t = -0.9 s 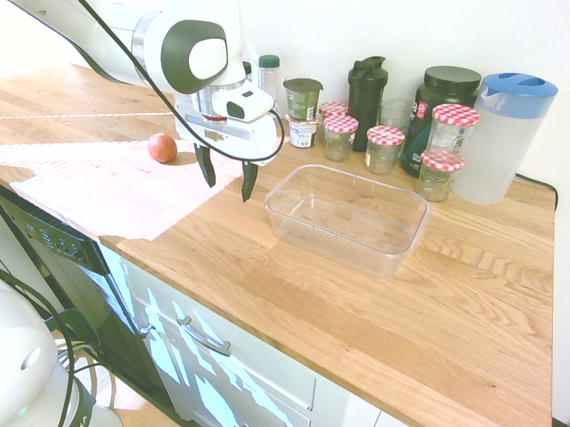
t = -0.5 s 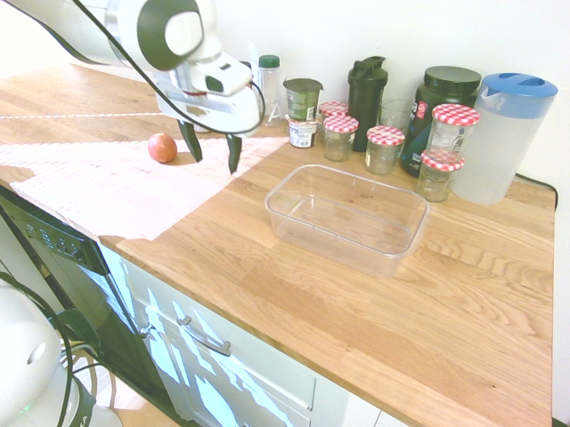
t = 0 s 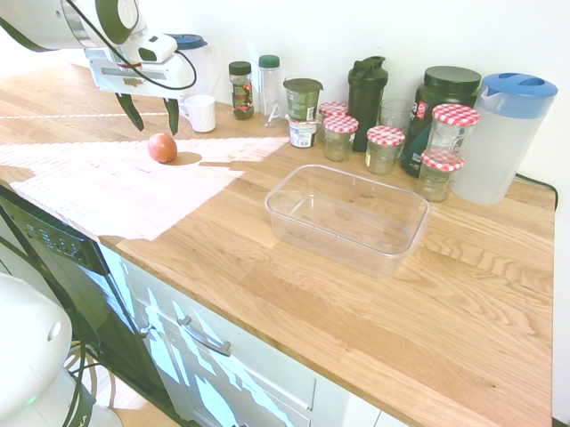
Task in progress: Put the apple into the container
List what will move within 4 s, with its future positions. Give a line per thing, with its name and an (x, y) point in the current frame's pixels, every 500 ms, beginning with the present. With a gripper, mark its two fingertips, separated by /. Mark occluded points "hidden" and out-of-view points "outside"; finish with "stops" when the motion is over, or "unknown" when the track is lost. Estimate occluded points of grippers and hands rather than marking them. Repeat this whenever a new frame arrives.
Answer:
red apple: (162, 149) (162, 149) (161, 148) (184, 121) (217, 86) (284, 130) (322, 188) (332, 218) (328, 216)
gripper: (175, 131)/(144, 128) (172, 140)/(142, 139) (175, 150)/(146, 150) (171, 149)/(147, 149) (216, 85)/(193, 82) (299, 136)/(272, 128) (337, 200)/(310, 186) (347, 229)/(322, 214) (343, 227)/(320, 211)

